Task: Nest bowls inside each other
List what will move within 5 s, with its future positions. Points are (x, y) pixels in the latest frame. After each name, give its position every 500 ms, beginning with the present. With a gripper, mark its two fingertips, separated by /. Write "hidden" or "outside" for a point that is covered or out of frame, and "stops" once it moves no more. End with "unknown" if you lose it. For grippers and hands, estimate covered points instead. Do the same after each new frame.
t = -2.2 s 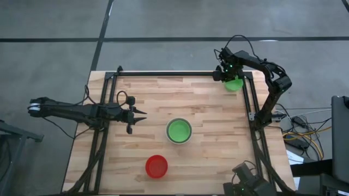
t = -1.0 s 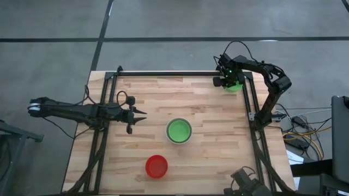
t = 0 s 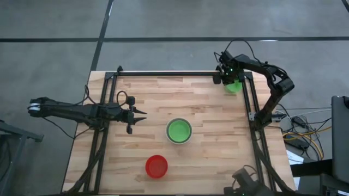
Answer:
small green bowl: (233, 84) (232, 79) (225, 74) (215, 79) (205, 85) (195, 91) (189, 100) (186, 109) (183, 117) (179, 125) (179, 128)
robot's right gripper: (223, 85)/(223, 85) (223, 79)/(224, 79) (216, 74)/(216, 74) (205, 80)/(205, 79) (197, 88)/(197, 88) (189, 97)/(189, 97) (183, 108)/(183, 108) (183, 119)/(183, 118) (181, 124)/(181, 124) (179, 129)/(179, 129) (178, 133)/(178, 133)

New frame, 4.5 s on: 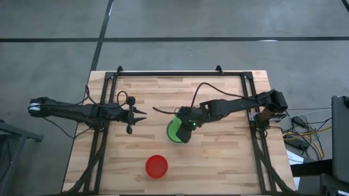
robot's right gripper: (179, 129)/(179, 129) (178, 133)/(178, 133) (178, 134)/(178, 134) (178, 137)/(179, 137) (177, 137)/(179, 135) (176, 136)/(178, 133) (177, 138)/(178, 135) stops

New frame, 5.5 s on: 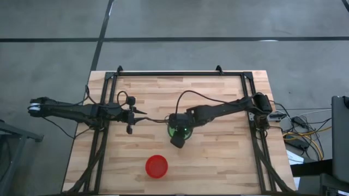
robot's right gripper: (175, 137)/(176, 134) (169, 135)/(170, 131) (171, 132)/(173, 127) (175, 128)/(176, 122) (184, 125)/(185, 120) (201, 117)/(201, 113) (210, 116)/(210, 112) (215, 117)/(214, 113) (217, 116)/(216, 112) (217, 116)/(217, 112) (221, 114)/(220, 110)

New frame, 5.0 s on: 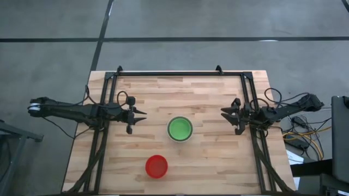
robot's left gripper: (147, 114)/(146, 118) (147, 114)/(146, 118) (147, 114)/(146, 118) (147, 114)/(146, 118) (147, 114)/(146, 118) (147, 114)/(146, 118) (147, 114)/(146, 118) (147, 115)/(147, 118) (146, 119)/(146, 122) (141, 116)/(141, 119) (142, 124)/(142, 127)

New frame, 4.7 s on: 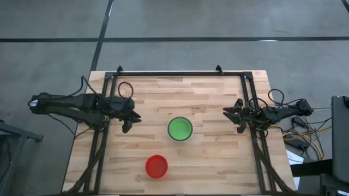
red bowl: (156, 167) (156, 167) (156, 167) (156, 167) (156, 167) (156, 167) (156, 167) (157, 167) (158, 169) (159, 163) (161, 148)
robot's left gripper: (140, 117)/(141, 120) (143, 130)/(144, 133) (148, 141)/(150, 144) (149, 155)/(152, 159) (148, 157)/(152, 161) (148, 158)/(152, 162) (149, 161)/(154, 164) (150, 165)/(153, 167) (152, 166)/(152, 166) (154, 159)/(154, 159) (159, 142)/(159, 142)

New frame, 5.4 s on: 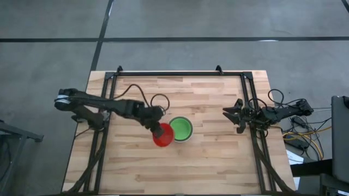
red bowl: (163, 134) (165, 130) (168, 130) (176, 130) (179, 128) stops
robot's left gripper: (160, 130)/(160, 130) (160, 123)/(160, 123) (165, 124)/(165, 124) (173, 124)/(173, 124) (176, 120)/(176, 120) (174, 121)/(174, 121) (175, 121)/(175, 122) (174, 122)/(176, 124) (176, 120)/(178, 124) (175, 120)/(178, 124) (175, 117)/(179, 123)

